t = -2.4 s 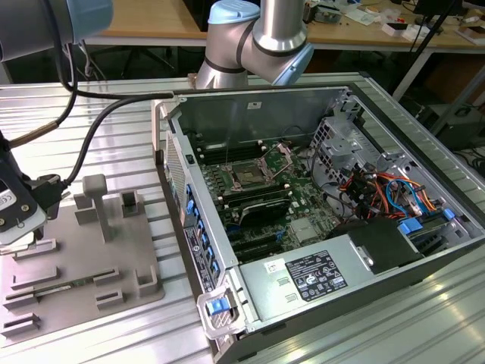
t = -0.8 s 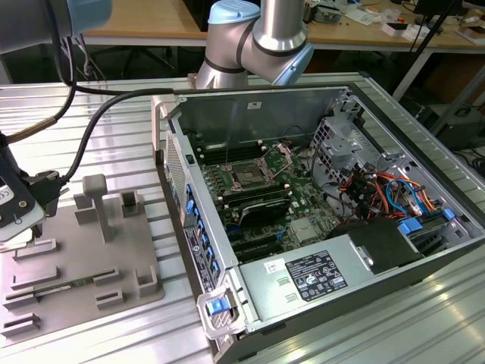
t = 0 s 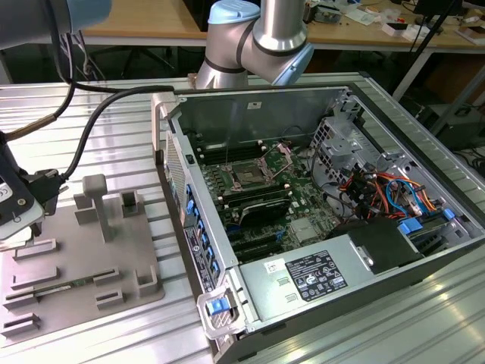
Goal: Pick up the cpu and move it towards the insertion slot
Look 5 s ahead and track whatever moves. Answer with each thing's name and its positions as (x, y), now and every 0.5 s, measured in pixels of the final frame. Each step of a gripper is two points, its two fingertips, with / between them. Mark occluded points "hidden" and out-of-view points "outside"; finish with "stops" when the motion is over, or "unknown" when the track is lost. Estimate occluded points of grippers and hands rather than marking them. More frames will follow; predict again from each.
square silver CPU: (9, 234) (9, 234) (8, 233) (8, 232) (7, 231) (6, 230) (6, 229) (5, 228) (4, 227) stops
gripper: (36, 232)/outside (36, 232)/outside (36, 231)/outside (35, 230)/outside (35, 230)/outside (35, 229)/outside (34, 228)/outside (33, 226)/outside (32, 224)/outside stops

